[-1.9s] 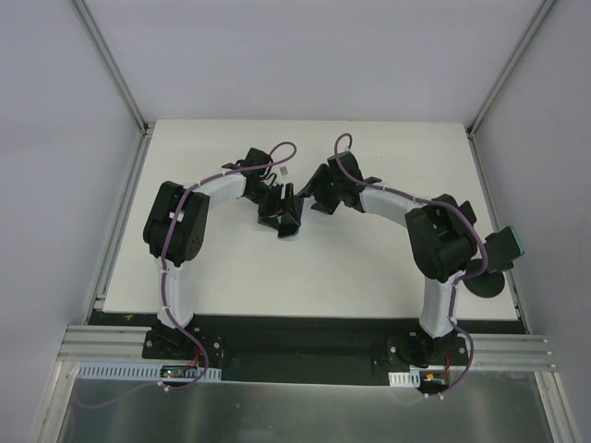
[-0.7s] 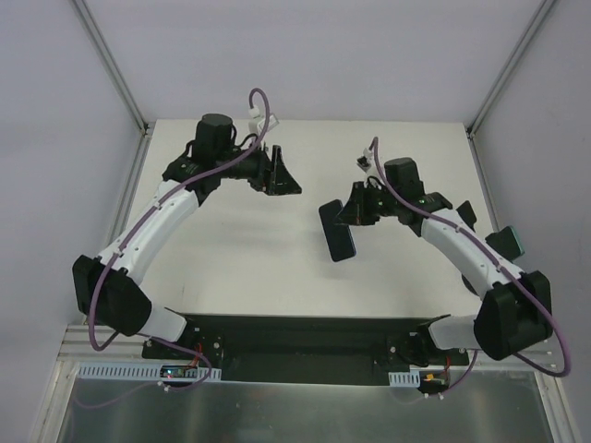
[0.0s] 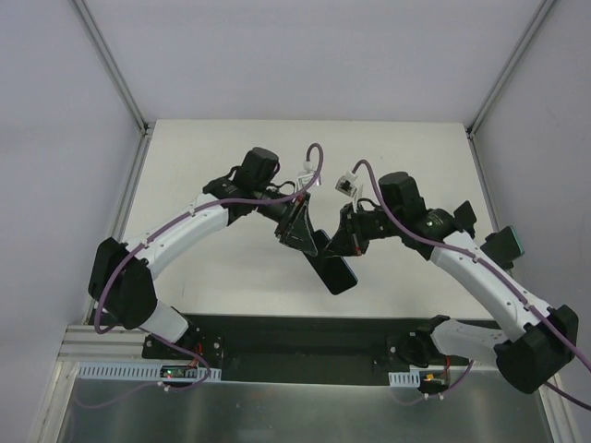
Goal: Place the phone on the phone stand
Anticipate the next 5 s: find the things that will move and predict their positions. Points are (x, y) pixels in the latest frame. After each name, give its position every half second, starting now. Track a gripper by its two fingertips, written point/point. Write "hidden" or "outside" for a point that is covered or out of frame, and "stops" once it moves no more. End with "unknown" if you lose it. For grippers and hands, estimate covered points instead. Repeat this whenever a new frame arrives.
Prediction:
dark smartphone with blue edge: (331, 262) (321, 244) (304, 221) (285, 202) (282, 196) (281, 193) (283, 191) (354, 189) hidden (478, 191) (478, 192)
robot's left gripper: (320, 245)/(320, 251) (321, 250)/(321, 251) (289, 223)/(290, 224) (276, 208)/(278, 209) (272, 203)/(273, 204) (272, 202)/(273, 202) (275, 202)/(276, 203) (256, 193)/(285, 212) (258, 195)/(287, 213) (267, 198)/(294, 218) (270, 186)/(297, 205)
robot's right gripper: (323, 252)/(323, 252) (320, 243)/(334, 234) (329, 212)/(344, 227) (297, 181)/(306, 201) (294, 180)/(298, 205) (287, 173)/(288, 198) (287, 175)/(287, 197) (348, 172)/(362, 192) (457, 191)/(474, 214) (473, 194)/(487, 216) (475, 195)/(489, 215)

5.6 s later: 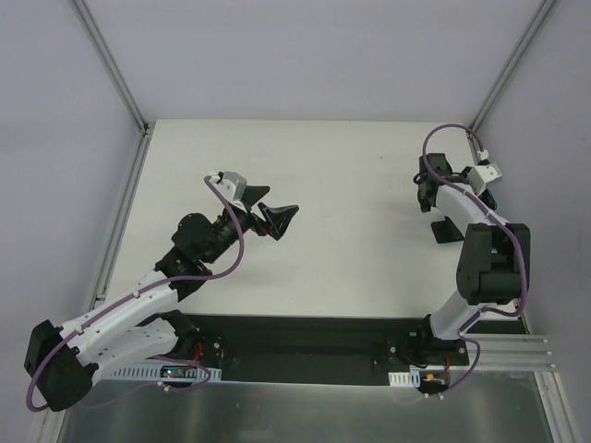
dark smartphone with blue edge: (478, 192) (478, 190) (474, 188) (468, 183) (462, 179) (447, 173) hidden (406, 226) (404, 233) (402, 234) (398, 234)
robot's left gripper: (270, 187)/(297, 205) (271, 186)/(298, 204) (274, 185)/(300, 203) (273, 184)/(299, 203) (279, 188)/(305, 205) (298, 195)/(321, 208) (336, 202)/(355, 207) (376, 220)/(381, 226) (388, 228)/(391, 233) (394, 236)/(395, 239) (391, 240)/(391, 241)
robot's right gripper: (476, 199)/(488, 218) (476, 193)/(487, 212) (475, 191)/(485, 210) (470, 180)/(474, 201) (461, 174)/(468, 196) (442, 172)/(454, 193) (424, 192)/(444, 211) (408, 203)/(428, 221) (408, 208)/(427, 226) (404, 212)/(423, 228) (399, 213)/(419, 228)

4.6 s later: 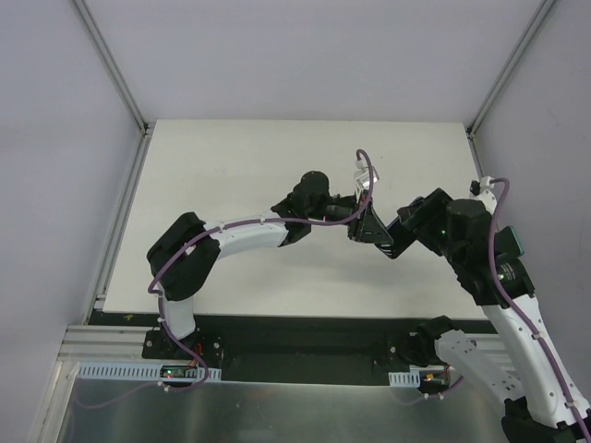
dark smartphone with blue edge: (402, 234) (396, 234) (389, 240) (384, 244) (381, 246) (411, 236) (447, 223) (473, 207) (466, 212) stops
robot's left gripper: (394, 238)/(394, 241) (388, 239)/(389, 240) (381, 245)/(382, 246) (376, 246)/(376, 248) (372, 250)/(373, 252) (363, 221)/(373, 245) (303, 212)/(326, 229) (287, 213)/(311, 236) (280, 214)/(306, 240) stops
robot's right gripper: (402, 211)/(422, 227) (397, 212)/(417, 228) (392, 215)/(415, 233) (392, 222)/(409, 239) (388, 228)/(405, 245) (389, 227)/(406, 245) (448, 209)/(465, 231) (481, 185)/(497, 206) (471, 192)/(485, 211) (471, 198)/(482, 218) (476, 197)/(484, 218)

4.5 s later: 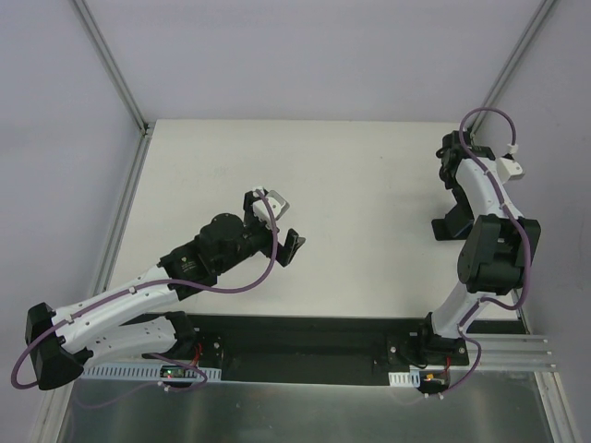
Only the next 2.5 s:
robot's right gripper: (472, 198)/(482, 218) (476, 197)/(484, 218) (474, 197)/(482, 217) (469, 194)/(483, 219) (462, 180)/(487, 203) unknown

